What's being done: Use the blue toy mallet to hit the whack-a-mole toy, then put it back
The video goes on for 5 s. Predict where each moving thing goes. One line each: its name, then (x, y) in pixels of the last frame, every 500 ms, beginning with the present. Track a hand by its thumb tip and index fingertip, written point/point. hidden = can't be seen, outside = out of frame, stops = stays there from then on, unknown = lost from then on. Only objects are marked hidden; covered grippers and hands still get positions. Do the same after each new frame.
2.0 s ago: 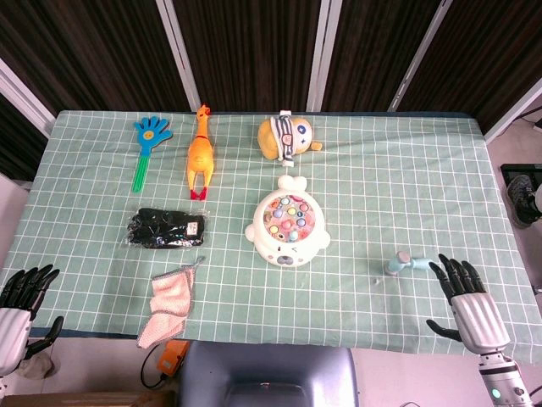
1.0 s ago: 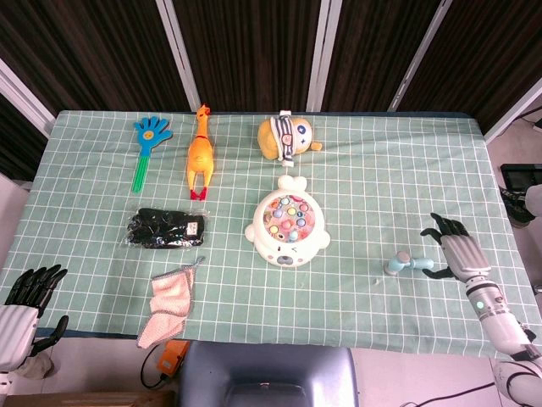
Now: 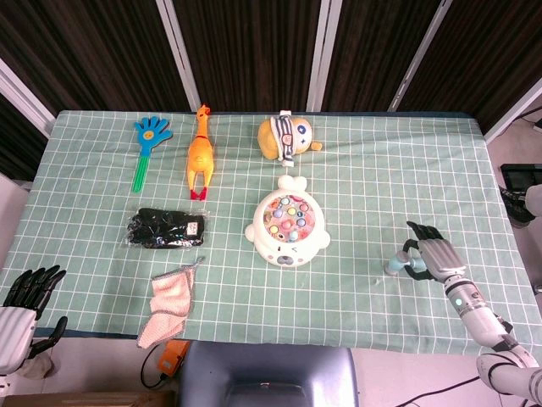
blue toy mallet: (406, 264) (406, 263) (404, 265) (406, 267) (406, 267) (406, 265) (406, 265) (406, 264) (386, 245) (347, 222) (303, 227)
right robot hand: (406, 267)/(404, 251) (402, 267)/(401, 248) (399, 270)/(399, 254) (401, 271)/(401, 256) (402, 270)/(403, 255) (402, 269)/(405, 256) (401, 269)/(404, 256) (399, 267)/(402, 254) (381, 250)/(384, 235) (345, 226)/(346, 211) (302, 235)/(300, 218)

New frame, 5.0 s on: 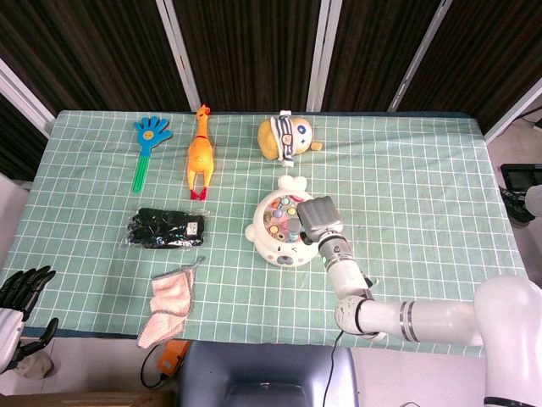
blue toy mallet: (303, 227) (302, 229) (302, 232) (303, 227) (301, 223) (299, 219) (295, 211) (290, 211) (291, 211) (333, 234) (388, 257)
left robot hand: (56, 319)/(55, 271) (56, 319)/(55, 271) (54, 319)/(53, 271) (54, 319)/(52, 271) (51, 316)/(49, 269) (50, 314)/(47, 268) (49, 313)/(45, 266) (44, 310)/(39, 263) (44, 309)/(39, 262) (51, 311)/(47, 265) (56, 314)/(53, 268)
right robot hand: (302, 235)/(300, 218) (300, 237)/(298, 220) (300, 239)/(298, 223) (299, 233)/(299, 216) (297, 230)/(297, 213) (294, 226)/(295, 210) (290, 218)/(291, 202) (286, 218)/(287, 201) (287, 219)/(288, 202) (329, 238)/(328, 222) (380, 261)/(382, 246)

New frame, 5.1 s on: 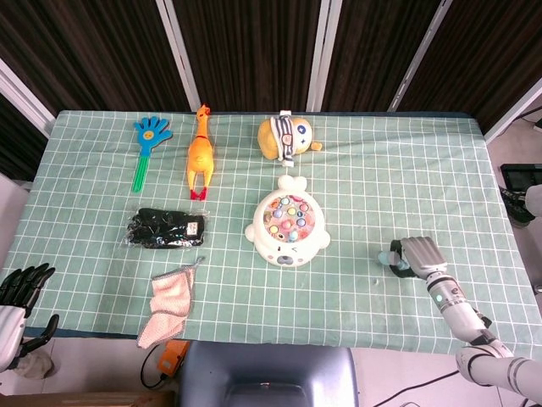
right robot hand: (390, 265)/(393, 251) (389, 270)/(393, 254) (390, 271)/(394, 255) (397, 276)/(397, 259) (402, 275)/(400, 260) (399, 270)/(404, 254) (401, 264)/(408, 251) (403, 262)/(409, 250) (404, 264)/(411, 250) (409, 267)/(412, 246) (413, 279)/(415, 240)

